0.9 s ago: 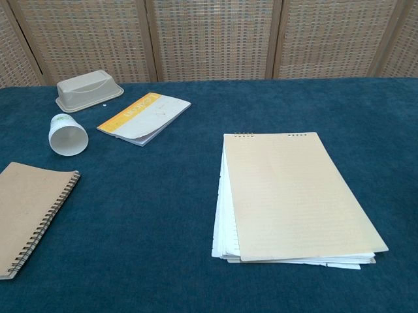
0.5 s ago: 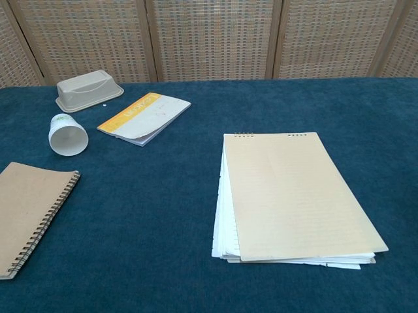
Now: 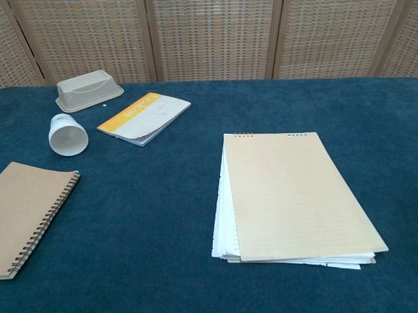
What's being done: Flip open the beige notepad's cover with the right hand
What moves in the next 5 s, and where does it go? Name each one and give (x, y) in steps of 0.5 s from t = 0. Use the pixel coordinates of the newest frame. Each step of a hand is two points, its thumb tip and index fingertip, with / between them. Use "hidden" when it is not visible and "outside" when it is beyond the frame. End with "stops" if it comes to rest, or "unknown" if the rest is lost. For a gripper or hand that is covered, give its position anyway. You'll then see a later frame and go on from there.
beige notepad: (289, 199) (289, 199) (289, 199) (289, 199) (289, 199) (289, 198) (282, 189) (271, 175) (265, 166) (261, 162) (260, 158)
right robot hand: outside (417, 218)/(403, 117) (359, 257)/(318, 157) (340, 253)/(307, 174) (332, 260)/(302, 185) (328, 263)/(299, 191) (323, 245)/(295, 185) (312, 217)/(287, 171) (302, 189)/(279, 147) (292, 167)/(269, 128) (291, 142)/(274, 120)

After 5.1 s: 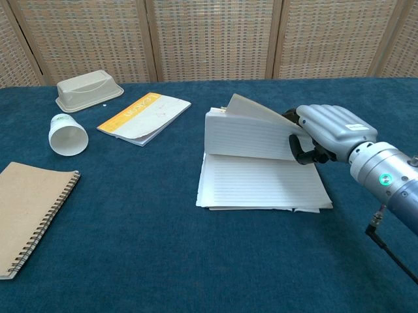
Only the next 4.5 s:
beige notepad: (260, 158) (270, 165) (313, 198) (336, 230) (345, 237) (337, 212) (326, 194) (318, 183) (313, 190) (312, 201)
right robot hand: (292, 136)/(276, 119) (310, 134)/(297, 113) (364, 156)/(353, 130) (401, 203)/(393, 171) (416, 208)/(408, 176) (388, 127)/(370, 101) (345, 77)/(327, 61) (322, 49)/(307, 36) (310, 80)/(297, 46) (312, 97)/(293, 45)

